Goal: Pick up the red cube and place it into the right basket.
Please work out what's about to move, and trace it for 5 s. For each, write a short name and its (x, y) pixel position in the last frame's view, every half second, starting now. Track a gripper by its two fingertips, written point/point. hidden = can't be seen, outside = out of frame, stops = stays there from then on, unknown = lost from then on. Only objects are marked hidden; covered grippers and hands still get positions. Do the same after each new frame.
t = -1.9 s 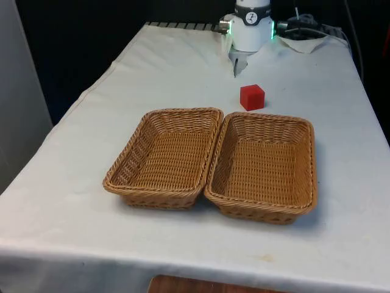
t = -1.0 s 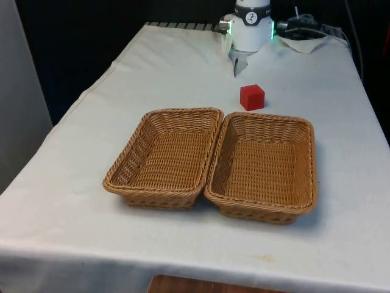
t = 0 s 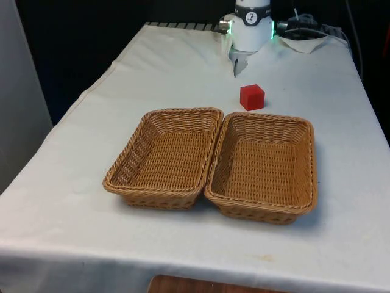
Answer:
black robot gripper: outside (253, 16)/(297, 20) (255, 22)/(298, 25) (255, 31)/(297, 34) (252, 41)/(293, 44) (251, 52)/(290, 53) (249, 62)/(288, 62) (248, 70)/(286, 69) (247, 76)/(283, 73) (245, 81)/(280, 77) (243, 85)/(276, 79)

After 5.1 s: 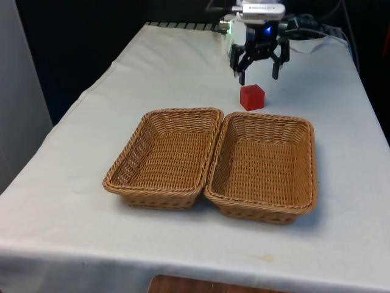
red cube: (252, 98) (252, 98) (252, 98) (252, 98) (252, 98) (251, 98) (249, 94) (251, 85) (246, 73) (231, 63) (214, 57)
black robot gripper: (243, 85)/(275, 79) (242, 92)/(274, 85) (235, 93)/(266, 86) (232, 100)/(264, 93) (232, 103)/(264, 96) (234, 105)/(262, 100) (238, 103)/(258, 99) (239, 94)/(260, 89) (235, 83)/(256, 78) (219, 73)/(242, 68) (202, 68)/(225, 63)

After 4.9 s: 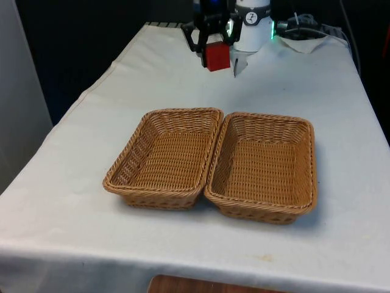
red cube: (217, 56) (202, 61) (190, 76) (182, 97) (180, 114) (171, 125) (168, 137) (168, 140) stops
black robot gripper: (205, 67)/(229, 62) (189, 72)/(213, 67) (177, 87)/(201, 83) (169, 107)/(194, 104) (168, 124)/(193, 120) (158, 134)/(184, 131) (156, 145)/(182, 142) (155, 138)/(186, 135) (154, 127)/(193, 122) (159, 113)/(203, 108) (174, 96)/(219, 91)

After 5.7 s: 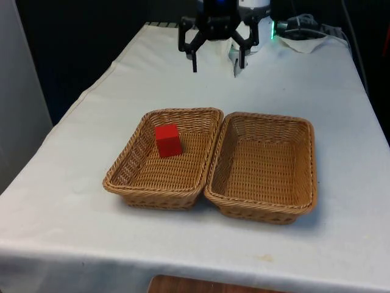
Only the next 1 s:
black robot gripper: (195, 72)/(242, 68) (211, 67)/(257, 62) (222, 65)/(268, 60)

